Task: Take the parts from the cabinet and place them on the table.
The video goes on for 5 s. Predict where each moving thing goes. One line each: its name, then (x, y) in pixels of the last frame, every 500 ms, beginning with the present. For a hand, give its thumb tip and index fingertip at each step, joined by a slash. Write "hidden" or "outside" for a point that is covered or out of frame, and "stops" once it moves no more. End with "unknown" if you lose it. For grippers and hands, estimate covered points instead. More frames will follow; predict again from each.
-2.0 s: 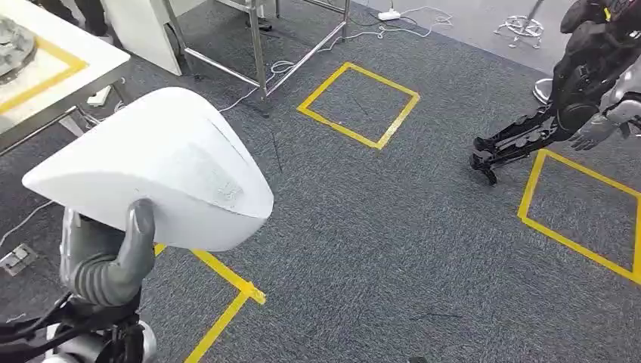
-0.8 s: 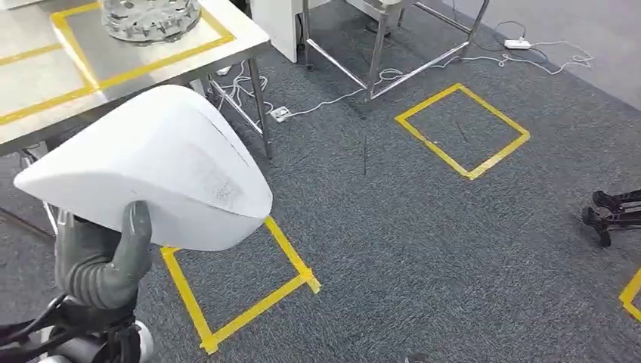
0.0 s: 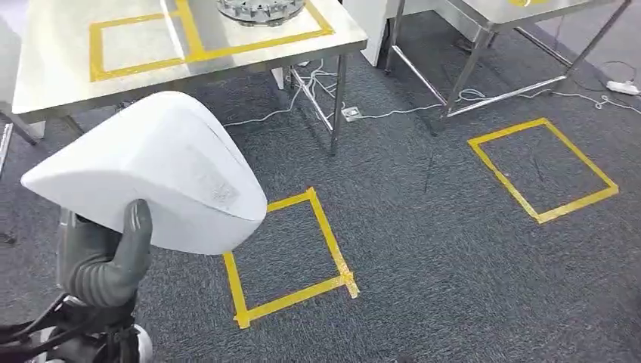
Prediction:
white side mirror cover: (156, 172) (146, 178) (153, 176) (155, 176) (155, 178) (162, 178) (170, 178) (182, 171) (173, 176) (168, 181) (165, 181)
left robot hand: (139, 203)/(109, 171) (130, 210)/(99, 178) (134, 207)/(104, 176) (135, 207)/(105, 175) (136, 206)/(106, 175) (143, 203)/(113, 172) (150, 200)/(121, 169) (162, 189)/(133, 158) (157, 190)/(127, 160) (151, 202)/(121, 170) (148, 202)/(118, 170)

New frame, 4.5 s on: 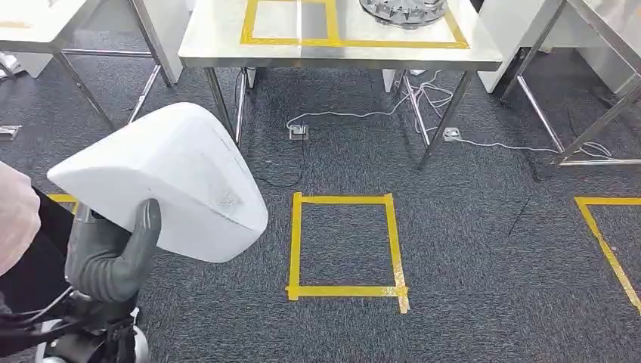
white side mirror cover: (168, 181) (165, 181) (161, 180) (159, 180) (155, 180) (156, 177) (156, 175) (155, 173) (157, 175) (163, 178) (166, 181)
left robot hand: (151, 202)/(121, 170) (148, 202)/(118, 170) (144, 202)/(115, 170) (142, 204)/(113, 171) (137, 204)/(108, 172) (140, 200)/(110, 168) (140, 197)/(110, 166) (139, 197)/(109, 165) (142, 197)/(112, 165) (148, 197)/(118, 165) (151, 197)/(122, 166)

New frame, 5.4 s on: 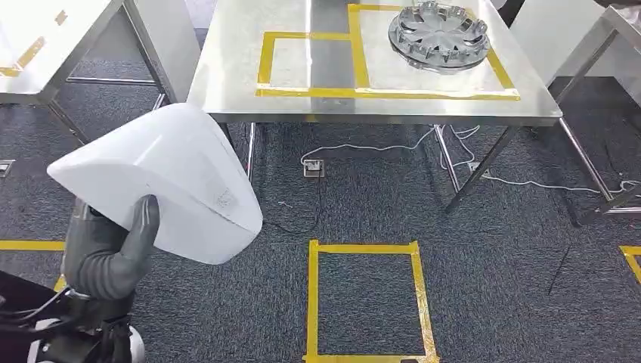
white side mirror cover: (165, 183) (164, 180) (163, 177) (156, 177) (156, 177) (155, 177) (155, 178) (156, 177) (160, 173) (160, 169) (154, 173)

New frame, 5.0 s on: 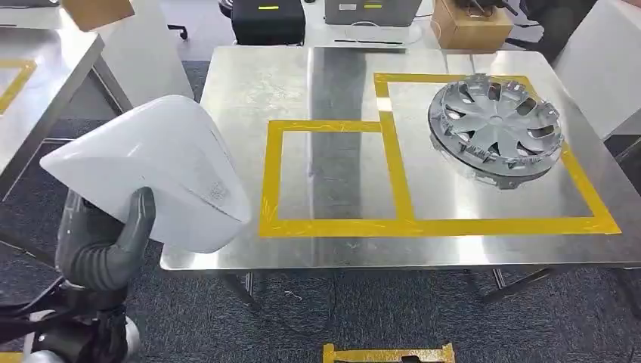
white side mirror cover: (154, 173) (149, 170) (123, 146) (96, 122) (78, 100) (107, 83) (180, 78) (192, 84) (177, 68) (233, 54) (301, 68)
left robot hand: (144, 190)/(114, 159) (139, 190)/(109, 159) (140, 157)/(116, 127) (141, 125)/(123, 95) (144, 96)/(132, 66) (169, 81)/(160, 52) (225, 79)/(212, 51) (233, 85)/(223, 56) (208, 70)/(196, 36) (264, 57)/(252, 26) (329, 72)/(320, 41)

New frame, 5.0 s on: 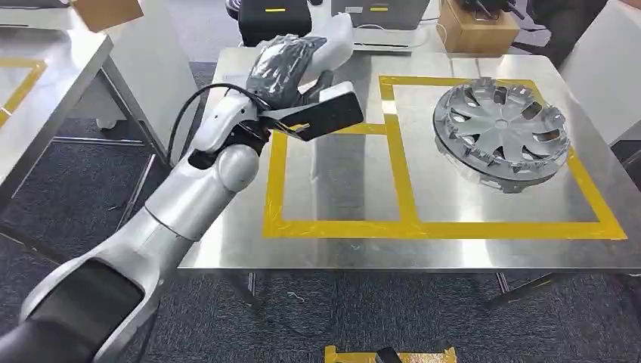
white side mirror cover: (301, 68) (330, 116) (326, 152) (322, 189) (321, 178) (314, 178) (306, 183) (301, 183) (294, 183) (300, 184) (303, 186)
left robot hand: (329, 72)/(320, 41) (353, 119)/(350, 92) (348, 141)/(349, 105) (343, 163)/(349, 117) (363, 157)/(360, 105) (388, 135)/(381, 75) (399, 102)/(389, 37) (250, 34)/(221, 4) outside outside outside

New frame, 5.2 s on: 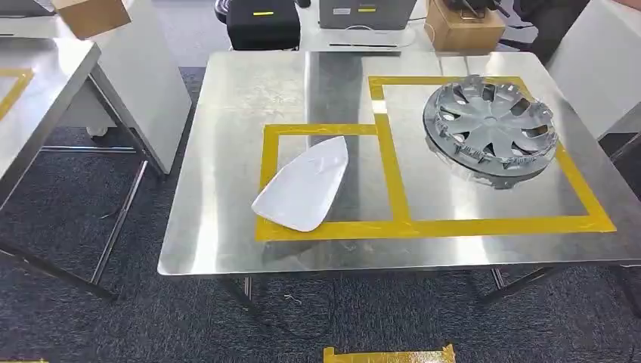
white side mirror cover: (303, 187) (303, 189) (309, 188) (311, 187) (311, 187) (311, 187) (309, 187) (317, 190) (313, 180) (316, 169) (324, 160)

